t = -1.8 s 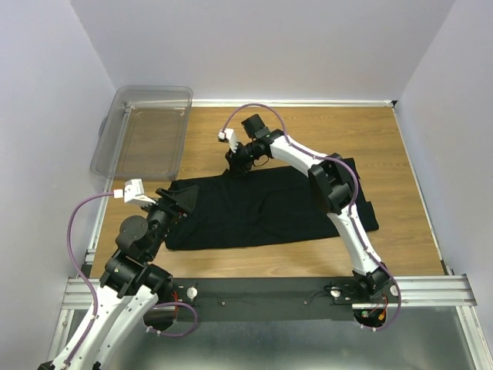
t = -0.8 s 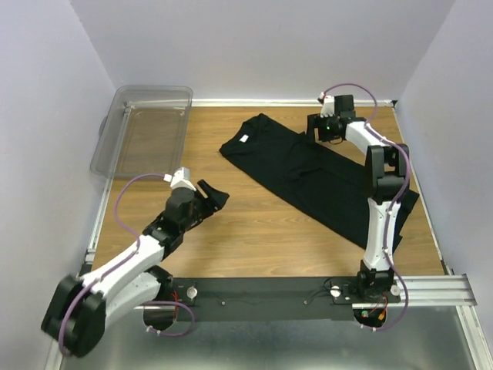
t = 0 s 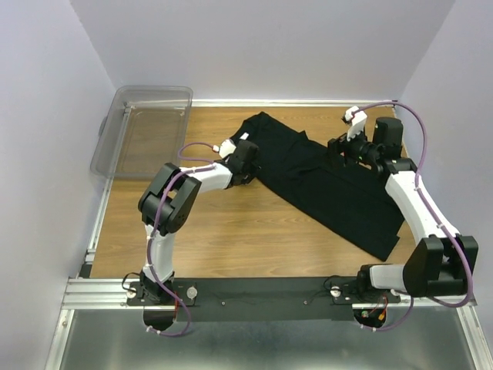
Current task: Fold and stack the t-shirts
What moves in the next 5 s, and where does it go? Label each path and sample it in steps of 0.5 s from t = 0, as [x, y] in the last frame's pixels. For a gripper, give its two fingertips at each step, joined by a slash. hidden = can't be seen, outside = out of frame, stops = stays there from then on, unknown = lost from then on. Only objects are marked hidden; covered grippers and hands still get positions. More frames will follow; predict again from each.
black t-shirt: [320, 181] [287, 175] [287, 175] [287, 175] [287, 175] [272, 193] stops
robot's left gripper: [254, 173]/[255, 172] [221, 151]/[228, 147] [227, 146]/[242, 149] [208, 182]/[222, 184] [200, 185]/[216, 184] [195, 183]/[214, 186] [211, 194]/[230, 196] [214, 195]/[231, 197] stops
robot's right gripper: [321, 157]/[340, 145] [318, 170]/[333, 153] [315, 200]/[323, 183] [282, 240]/[283, 220] [285, 225]/[285, 225] [236, 238]/[238, 221] [292, 148]/[307, 147] [279, 138]/[287, 140] [282, 140]/[282, 140] [279, 134]/[279, 134] [265, 143]/[265, 143]

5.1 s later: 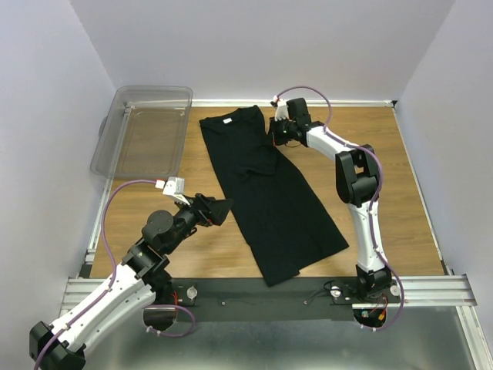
robot's right gripper: [265, 142]/[265, 142] [278, 134]/[278, 134] [280, 131]/[284, 130] [276, 134]/[279, 133] [275, 133]/[275, 133] [250, 147]/[253, 145] [252, 150]/[257, 147] [260, 137]/[272, 131] [265, 149]/[276, 142] [270, 154]/[276, 150] [275, 156]/[275, 156]

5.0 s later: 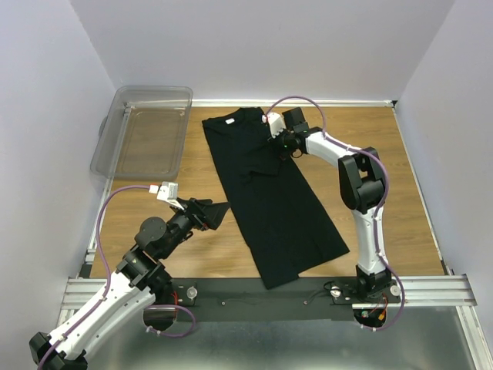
robot's left gripper: [212, 199]/[228, 202] [212, 199]/[228, 202] [212, 199]/[228, 202] [211, 199]/[227, 202] [212, 199]/[228, 202] [212, 199]/[228, 202] [212, 199]/[228, 202] [212, 200]/[228, 203] [225, 209]/[237, 212] [237, 221]/[256, 221] [217, 177]/[233, 170]
robot's right gripper: [275, 156]/[275, 156] [277, 155]/[277, 155] [277, 157]/[280, 153] [286, 142]/[293, 138] [285, 142]/[291, 142] [285, 142]/[285, 142] [275, 138]/[275, 138] [239, 162]/[242, 160] [273, 157]/[280, 146] [309, 189]/[317, 175] [295, 146]/[307, 141]

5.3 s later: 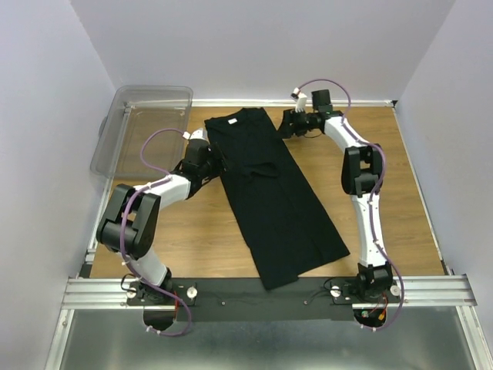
black t-shirt: [272, 197] [272, 197] [282, 191] [284, 187] stops
robot's left gripper: [220, 168]/[232, 163] [208, 152]/[221, 151] [214, 168]/[227, 167] [256, 188]/[268, 199] [287, 244]/[286, 267] [280, 260]/[277, 272] [278, 254]/[278, 254] [278, 259]/[278, 259] [283, 248]/[283, 248] [288, 252]/[288, 252] [284, 259]/[284, 259]
robot's right gripper: [274, 137]/[285, 135] [278, 140]/[278, 140] [298, 133]/[298, 133] [304, 142]/[320, 137] [317, 210]/[316, 186] [321, 229]/[317, 206] [329, 247]/[320, 226] [332, 253]/[324, 237] [333, 253]/[325, 240] [329, 255]/[322, 245] [336, 250]/[330, 242]

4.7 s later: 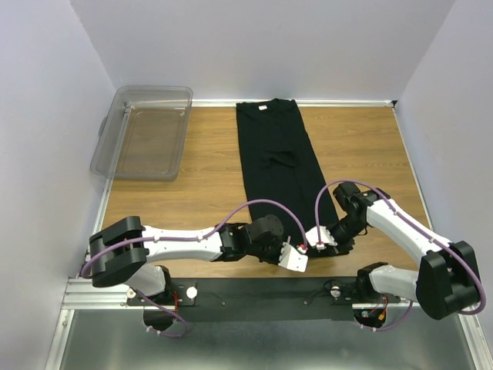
black t-shirt: [286, 184] [286, 184] [286, 184] [286, 184] [284, 182] [283, 176] [280, 162] [279, 153] [278, 149] stops
robot's left gripper: [287, 253]/[287, 253] [283, 259]/[283, 259] [280, 258]/[280, 258] [281, 258]/[281, 258] [282, 257]/[282, 257] [280, 233]/[280, 233] [264, 172]/[264, 172] [256, 141]/[256, 141] [257, 133]/[257, 133] [243, 114]/[251, 133] [273, 163]/[274, 185]
robot's right gripper: [331, 255]/[324, 245] [338, 251]/[332, 242] [341, 257]/[333, 247] [338, 255]/[333, 247] [333, 247]/[333, 247] [326, 219]/[326, 219] [310, 171]/[310, 171] [296, 138]/[296, 138] [297, 135]/[297, 135] [297, 132]/[302, 123] [304, 196]/[301, 180]

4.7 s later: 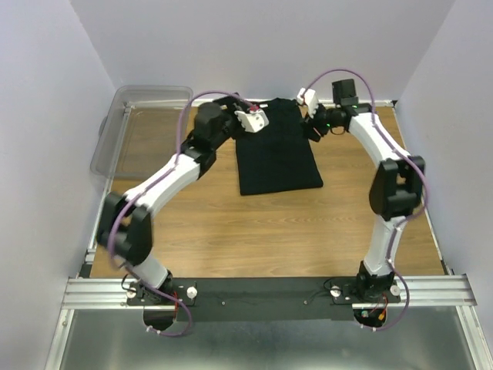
black t-shirt: [277, 148] [277, 148] [277, 148] [276, 147] [278, 168] [282, 185] [276, 160] [273, 148] [272, 147] [277, 178] [283, 197]
robot's left gripper: [236, 96]/[247, 117] [258, 194]/[255, 214] [252, 175]/[252, 193] [254, 176]/[253, 189] [264, 202]/[264, 202] [272, 231]/[272, 231] [252, 147]/[252, 147] [244, 132]/[244, 132] [247, 137]/[247, 137] [272, 217]/[272, 217] [277, 241]/[277, 241]
robot's right gripper: [301, 137]/[307, 125] [309, 209]/[307, 193] [307, 193]/[307, 177] [306, 184]/[306, 182] [313, 196]/[313, 196] [325, 212]/[325, 212] [296, 133]/[296, 133] [289, 124]/[289, 124] [296, 136]/[296, 136] [317, 214]/[317, 214] [327, 223]/[327, 223]

